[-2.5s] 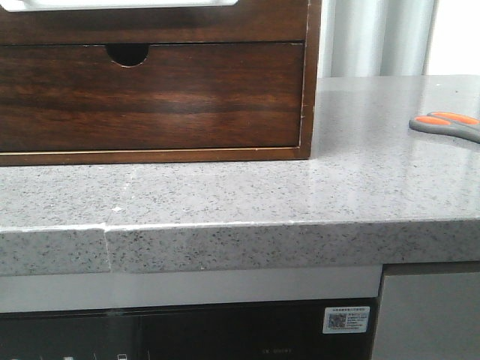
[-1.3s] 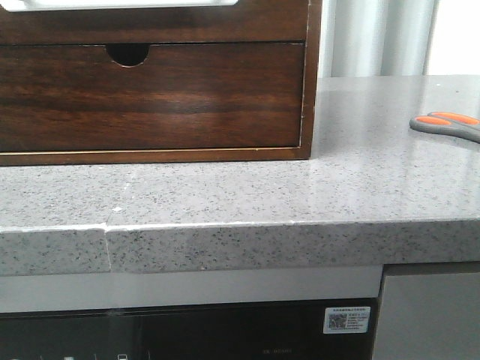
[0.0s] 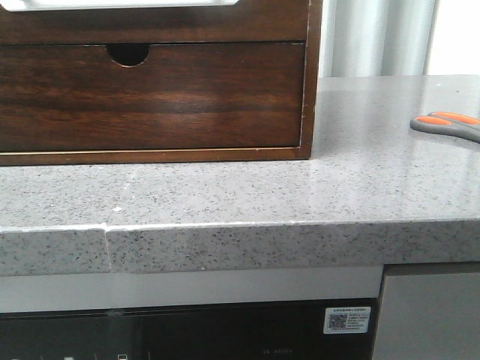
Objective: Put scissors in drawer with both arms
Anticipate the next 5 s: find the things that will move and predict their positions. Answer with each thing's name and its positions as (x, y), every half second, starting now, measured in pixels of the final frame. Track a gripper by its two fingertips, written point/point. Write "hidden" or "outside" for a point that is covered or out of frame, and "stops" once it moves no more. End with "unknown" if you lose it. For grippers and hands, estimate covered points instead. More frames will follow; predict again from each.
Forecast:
left gripper: outside outside outside outside outside outside outside (56, 4)/(53, 0) (67, 24)/(64, 0) (61, 5)/(60, 0) (23, 7)/(22, 0)

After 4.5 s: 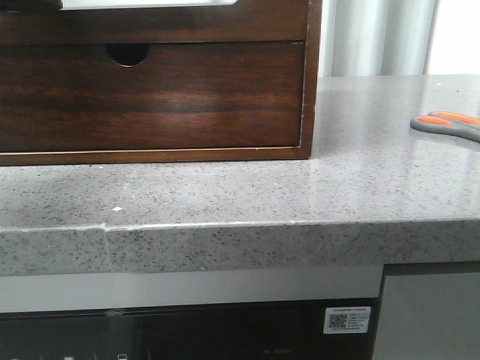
wooden drawer with white handle: (146, 18) (150, 22) (155, 27) stops
left gripper: (61, 5)/(60, 0) (23, 7)/(22, 0) outside outside outside outside outside outside outside outside outside
right gripper: outside outside outside outside outside (478, 88)/(478, 81) (478, 117)/(478, 109) (476, 146)/(478, 138) outside outside outside

